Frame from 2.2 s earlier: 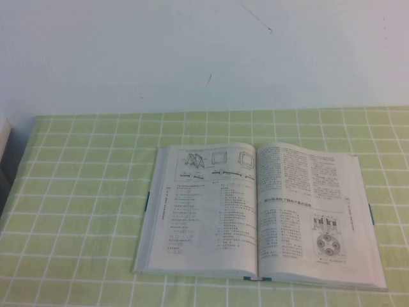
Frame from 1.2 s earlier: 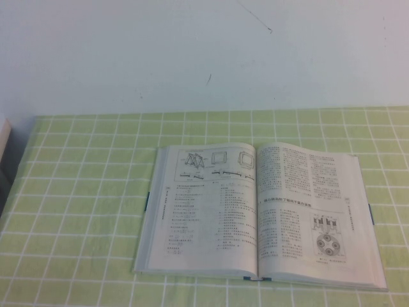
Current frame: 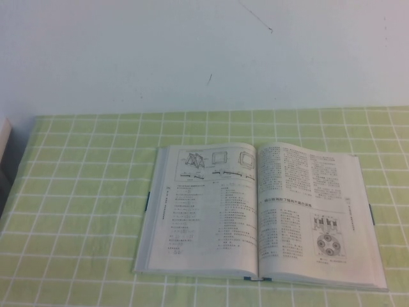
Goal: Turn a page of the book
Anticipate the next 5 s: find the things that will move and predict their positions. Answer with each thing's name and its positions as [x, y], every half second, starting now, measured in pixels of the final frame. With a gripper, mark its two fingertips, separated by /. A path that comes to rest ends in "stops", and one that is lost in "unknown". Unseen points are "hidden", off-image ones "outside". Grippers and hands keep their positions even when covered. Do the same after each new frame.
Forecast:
printed book page: [313, 213] [313, 213] [313, 213] [313, 213] [313, 213] [312, 211] [310, 208] [307, 205] [310, 209] [313, 212] [313, 212]
robot's left gripper: outside outside [70, 192]/[70, 192] [202, 174]/[202, 174] [239, 202]/[239, 202] [239, 219]/[239, 219] stops
robot's right gripper: outside outside outside [366, 196]/[366, 196] [341, 207]/[356, 203] [352, 211]/[370, 210] [338, 215]/[356, 217] [329, 208]/[345, 212] [322, 209]/[337, 214] [344, 188]/[348, 188] [373, 214]/[378, 214]

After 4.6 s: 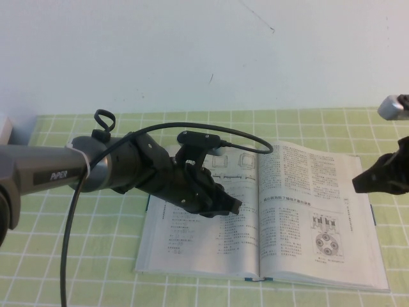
printed book page: [313, 212] [313, 212] [313, 212] [313, 212] [313, 212] [306, 209] [296, 204] [291, 201] [288, 201] stops
robot's left gripper: [240, 221]/[240, 221] [240, 221]/[240, 221] [241, 221]/[241, 221] [241, 221]/[241, 221] [241, 221]/[241, 221] [241, 221]/[241, 221] [242, 221]/[242, 221] [236, 205]/[236, 205] [236, 149]/[236, 149] [313, 175]/[313, 175] [349, 236]/[349, 236]
robot's right gripper: [356, 186]/[357, 186] [355, 214]/[366, 214] [339, 216]/[350, 218] [352, 222]/[360, 222] [346, 216]/[366, 217] [341, 213]/[355, 217] [315, 209]/[325, 215] [309, 198]/[318, 205] [304, 201]/[312, 209] [305, 205]/[310, 209] [306, 206]/[310, 209]

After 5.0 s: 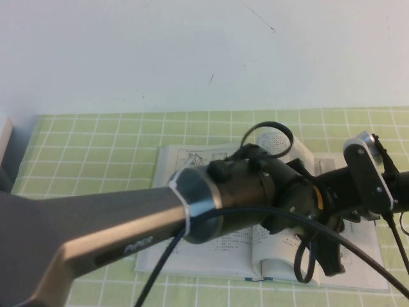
printed book page: [286, 201] [286, 201] [286, 201] [287, 200] [289, 200] [293, 200] [282, 193] [245, 190] [204, 206] stops
robot's left gripper: [349, 236]/[349, 236] [349, 264]/[349, 264] [346, 271]/[346, 272] [345, 274]/[345, 274] [345, 274]/[345, 274] [345, 274]/[345, 274] [339, 268]/[339, 268] [282, 210]/[282, 210] [270, 163]/[270, 163] [190, 118]/[190, 118] [117, 210]/[117, 210]
robot's right gripper: [306, 206]/[310, 209] [306, 206]/[310, 209] [306, 206]/[310, 209] [305, 208]/[309, 211] [318, 211]/[320, 212] [340, 214]/[340, 214] [338, 215]/[338, 215] [338, 215]/[338, 215] [342, 207]/[342, 207] outside outside

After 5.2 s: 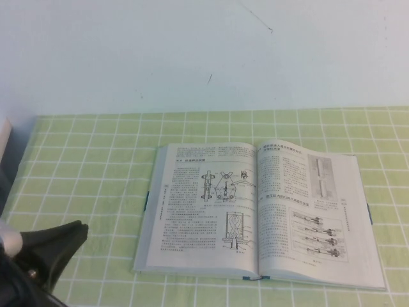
robot's left gripper: [85, 237]/[85, 237] [63, 252]/[63, 252] [62, 253]/[62, 253] [61, 254]/[61, 254] [61, 254]/[61, 254] [61, 254]/[61, 254] [60, 254]/[60, 254] [60, 254]/[60, 254] [17, 277]/[17, 277] outside outside

